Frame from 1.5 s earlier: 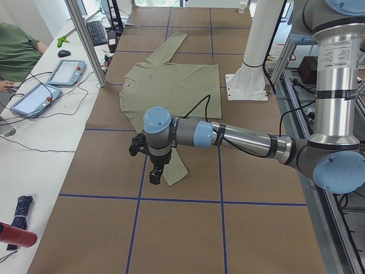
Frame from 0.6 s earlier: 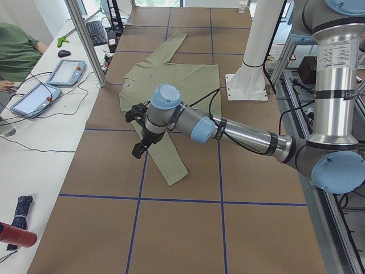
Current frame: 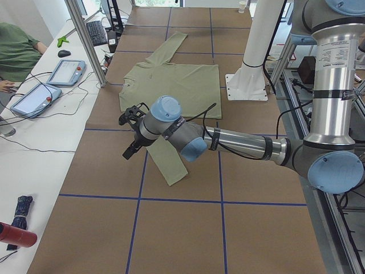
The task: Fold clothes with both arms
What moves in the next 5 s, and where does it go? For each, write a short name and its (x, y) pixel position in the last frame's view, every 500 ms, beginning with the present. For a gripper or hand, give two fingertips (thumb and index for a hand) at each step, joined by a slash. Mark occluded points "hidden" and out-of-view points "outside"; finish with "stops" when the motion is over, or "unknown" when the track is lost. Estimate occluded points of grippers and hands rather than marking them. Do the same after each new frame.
robot's right gripper: (177, 3)/outside (175, 22)/(175, 18) (176, 31)/(177, 28) (177, 33)/(178, 30) (177, 34)/(178, 31) (177, 34)/(178, 31) (177, 34)/(178, 32) (177, 34)/(178, 32) (176, 32)/(176, 32) (174, 26)/(174, 26) (164, 20)/(164, 20)

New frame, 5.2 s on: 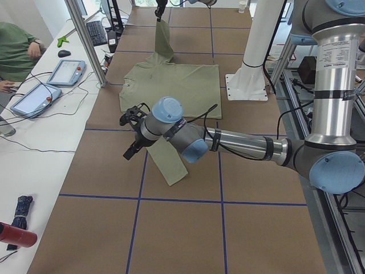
human hand on the right: (29, 54)/(32, 58) (6, 22)/(4, 19) (3, 21)/(1, 17) (3, 23)/(1, 20) stops
robot's left gripper: (127, 156)/(141, 143) (128, 157)/(142, 143) (130, 159)/(144, 145) (131, 160)/(144, 145) (131, 160)/(145, 146) (129, 160)/(143, 145) (127, 151)/(141, 137) (138, 151)/(151, 139) (154, 161)/(166, 151) (170, 170)/(182, 161) (175, 178)/(188, 170)
robot's right gripper: (159, 22)/(159, 21) (143, 37)/(143, 37) (143, 59)/(144, 59) (152, 74)/(152, 74) (150, 78)/(152, 76) (140, 72)/(148, 64) (133, 50)/(138, 41) (141, 27)/(141, 20) (156, 12)/(154, 6) (162, 10)/(161, 5) (165, 10)/(163, 4)

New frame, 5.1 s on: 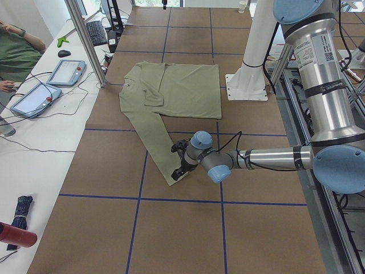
olive green long-sleeved shirt: (168, 101) (168, 101) (168, 101) (168, 101) (168, 101) (168, 101) (168, 101) (167, 99) (167, 98) (168, 95) (169, 92)
robot's left gripper: (176, 179)/(189, 171) (177, 180)/(190, 171) (179, 178)/(192, 170) (179, 178)/(192, 171) (180, 176)/(190, 170) (181, 175)/(189, 171) (186, 172)/(187, 172) (173, 165)/(173, 165) (136, 136)/(137, 135) (129, 96)/(129, 96) (145, 68)/(146, 68)

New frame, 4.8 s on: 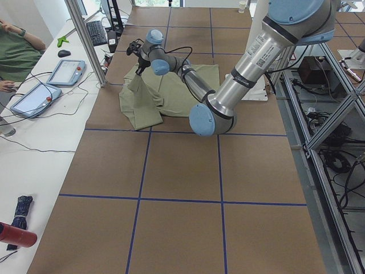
robot's left gripper: (139, 76)/(139, 75) (157, 58)/(157, 58) (169, 56)/(170, 56) (170, 60)/(175, 53) (154, 73)/(162, 65) (133, 89)/(143, 82) (123, 102)/(136, 95) (123, 105)/(136, 97) stops
robot's right gripper: (170, 7)/(169, 1) (170, 6)/(169, 1) (171, 6)/(170, 0) (170, 5)/outside (168, 10)/(166, 5) (164, 31)/(163, 25) (163, 54)/(163, 47) (163, 68)/(164, 61) (164, 72)/(164, 66) (164, 73)/(164, 69) (164, 74)/(164, 69)

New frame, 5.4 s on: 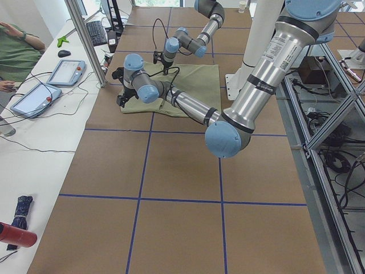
robot's left gripper: (123, 107)/(137, 99) (124, 107)/(137, 100) (124, 108)/(137, 100) (124, 107)/(137, 100) (124, 107)/(137, 99) (124, 107)/(137, 99) (128, 103)/(141, 95) (149, 98)/(159, 87) (181, 95)/(185, 82) (202, 102)/(202, 91) (215, 111)/(213, 103)
robot's right gripper: (164, 75)/(165, 70) (165, 75)/(165, 71) (164, 72)/(164, 72) (166, 65)/(166, 65) (168, 61)/(168, 61) (166, 61)/(166, 60) (168, 61)/(167, 53) (178, 51)/(179, 44) (193, 49)/(195, 44) (204, 52)/(206, 50) (205, 52)/(207, 50)

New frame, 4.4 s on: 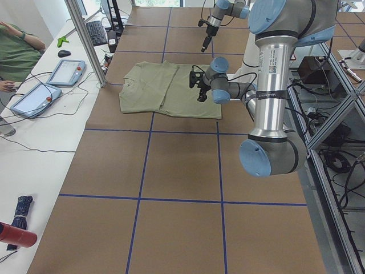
robot's left gripper: (199, 101)/(199, 88) (214, 110)/(212, 101) (216, 116)/(214, 108) (218, 119)/(216, 110) (218, 118)/(216, 111) (217, 114)/(217, 113) (216, 109)/(216, 109) (216, 103)/(216, 102) stops
robot's right gripper: (202, 52)/(205, 50) (205, 52)/(207, 50) (205, 52)/(207, 50) (205, 52)/(207, 50) (205, 52)/(207, 50) (205, 52)/(208, 50) (211, 58)/(214, 55) (213, 63)/(217, 60) (214, 66)/(217, 63) stops

